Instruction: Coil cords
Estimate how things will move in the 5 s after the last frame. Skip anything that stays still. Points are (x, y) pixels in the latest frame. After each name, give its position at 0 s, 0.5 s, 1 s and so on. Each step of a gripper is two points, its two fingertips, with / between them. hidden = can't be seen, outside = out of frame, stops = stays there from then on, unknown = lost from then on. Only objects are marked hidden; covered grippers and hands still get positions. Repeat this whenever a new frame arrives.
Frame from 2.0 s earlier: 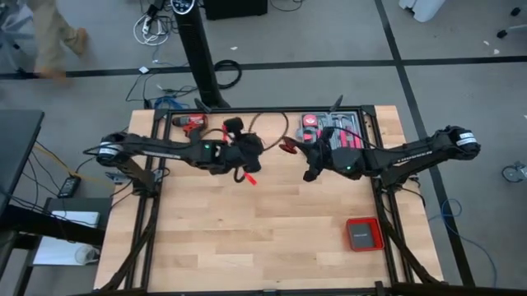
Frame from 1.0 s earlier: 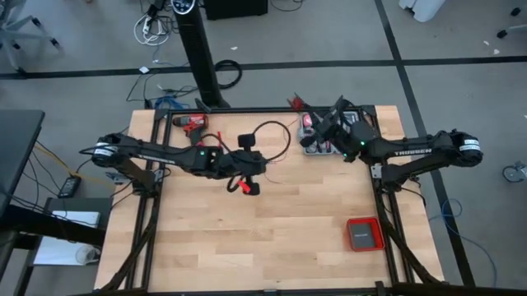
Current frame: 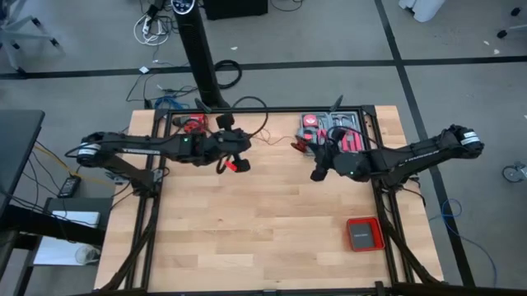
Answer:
red wire spool: (301, 145) (301, 123) (301, 101) (295, 123) (291, 141) (291, 145) (288, 145) (287, 149) (287, 150) (287, 147) (286, 145)
thin red wire: (268, 141) (271, 146) (273, 152) (272, 154) (274, 156) (272, 156) (271, 157) (270, 160) (269, 160) (269, 160) (265, 164)
robot's left gripper: (251, 136)/(251, 136) (256, 162)/(256, 162) (257, 165)/(257, 165) (256, 158)/(257, 165) (260, 142)/(261, 150) (261, 133)/(263, 140) (264, 135)/(265, 142) stops
robot's right gripper: (309, 142)/(309, 142) (317, 104)/(317, 104) (311, 104)/(311, 104) (310, 116)/(310, 116) (300, 143)/(300, 143) (298, 142)/(298, 142) (297, 142)/(297, 142) (295, 145)/(295, 145) (295, 146)/(295, 146) (294, 144)/(294, 144) (294, 141)/(294, 141)

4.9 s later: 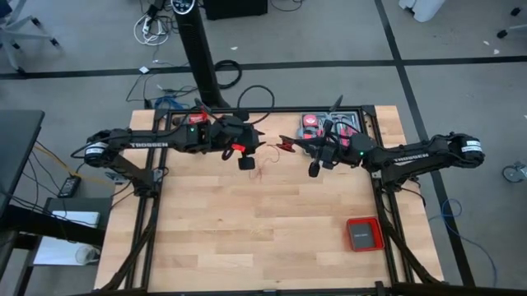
red wire spool: (287, 145) (284, 145) (283, 146) (284, 146) (284, 146) (283, 145) (280, 143) (277, 135) stops
robot's left gripper: (264, 134)/(265, 142) (268, 135)/(269, 143) (269, 135)/(269, 142) (275, 142)/(275, 150) (281, 147)/(280, 154) (281, 148)/(281, 148) (274, 146)/(274, 146) (272, 137)/(272, 137) stops
robot's right gripper: (294, 141)/(294, 141) (292, 141)/(292, 141) (292, 144)/(292, 144) (292, 143)/(292, 143) (292, 143)/(292, 143) (290, 144)/(290, 143) (297, 137)/(300, 131) (289, 154)/(290, 149) (276, 160)/(278, 155) stops

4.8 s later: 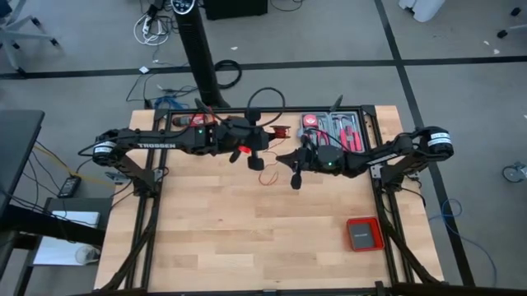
red wire spool: (281, 132) (280, 132) (279, 138) (279, 147) (279, 156) stops
thin red wire: (269, 166) (270, 167) (272, 171) (273, 177) (274, 184) stops
robot's left gripper: (276, 135)/(276, 135) (275, 136)/(275, 136) (275, 135)/(275, 135) (272, 136)/(272, 136) (272, 160)/(272, 160) (273, 157)/(273, 157) (276, 163)/(276, 163) (278, 163)/(278, 163) (275, 160)/(275, 160) stops
robot's right gripper: (276, 159)/(276, 159) (279, 156)/(279, 156) (283, 159)/(283, 159) (291, 183)/(291, 180) (297, 155)/(297, 152) (296, 148)/(297, 144) (295, 151)/(296, 147) (290, 154)/(291, 150) (288, 156)/(289, 149) stops

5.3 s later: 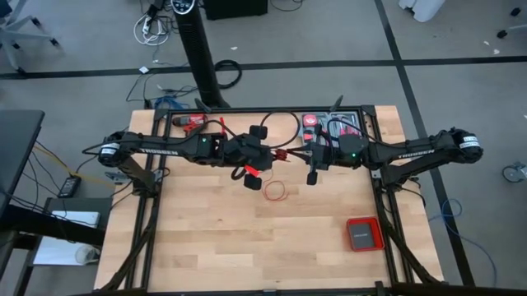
red wire spool: (281, 155) (281, 152) (283, 147) (284, 144) (286, 143) (285, 144) (284, 145) (287, 142) stops
robot's left gripper: (276, 156)/(276, 157) (274, 145)/(273, 154) (266, 141)/(267, 150) (269, 141)/(271, 150) (270, 144)/(272, 152) (273, 139)/(276, 147) (273, 140)/(275, 144) (273, 141)/(273, 142) (282, 154)/(282, 155) (286, 162)/(286, 162) (286, 162)/(286, 162)
robot's right gripper: (287, 151)/(287, 151) (289, 148)/(289, 148) (291, 144)/(291, 144) (293, 140)/(293, 140) (294, 140)/(294, 140) (293, 141)/(293, 141) (292, 142)/(292, 142) (294, 140)/(294, 140) stops

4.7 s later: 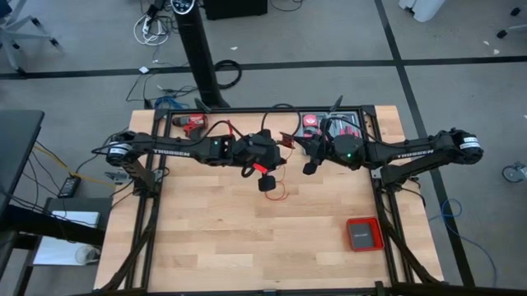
red wire spool: (287, 141) (287, 141) (288, 141) (288, 141) (288, 143) (285, 146) (283, 146) (277, 149) (277, 148) (275, 150) (273, 152)
robot's left gripper: (286, 162)/(286, 162) (286, 162)/(286, 162) (281, 159)/(281, 165) (277, 148)/(278, 155) (267, 136)/(268, 143) (269, 138)/(270, 144) (272, 142)/(272, 149) (276, 148)/(275, 154) (274, 151)/(274, 151) (273, 154)/(273, 154) (270, 156)/(270, 156)
robot's right gripper: (294, 137)/(294, 137) (295, 137)/(295, 137) (295, 138)/(295, 138) (296, 137)/(296, 137) (294, 140)/(294, 140) (293, 142)/(293, 142) (292, 141)/(292, 141) (284, 144)/(284, 144) (284, 146)/(284, 145) (297, 144)/(300, 138) (309, 150)/(312, 144)

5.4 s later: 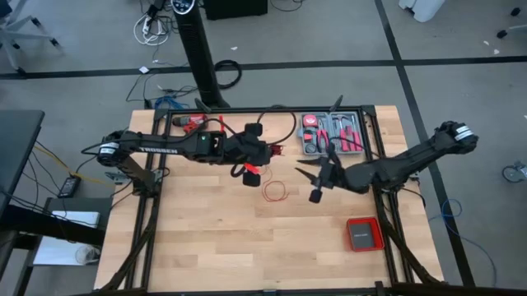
red wire spool: (274, 150) (280, 140) (280, 140) (280, 145) (280, 157) (280, 168) (278, 171) (272, 159) (267, 151) (265, 150) (263, 148)
thin red wire: (273, 184) (274, 178) (276, 177) (278, 177) (281, 179) (283, 181) (286, 182) (290, 181) (294, 182) (299, 188) (302, 190)
robot's left gripper: (272, 154)/(272, 154) (277, 144)/(277, 144) (279, 143)/(279, 143) (273, 147)/(273, 147) (274, 172)/(274, 172) (273, 185)/(273, 185) (271, 169)/(271, 169) (263, 157)/(263, 157) (261, 153)/(261, 153) stops
robot's right gripper: (295, 168)/(297, 162) (276, 169)/(279, 163) (271, 163)/(273, 159) (293, 159)/(293, 159) (303, 158)/(303, 158) (292, 128)/(292, 128) (299, 132)/(299, 132) (312, 152)/(312, 152) (318, 175)/(318, 174) (327, 187)/(327, 186) (336, 193)/(336, 193)

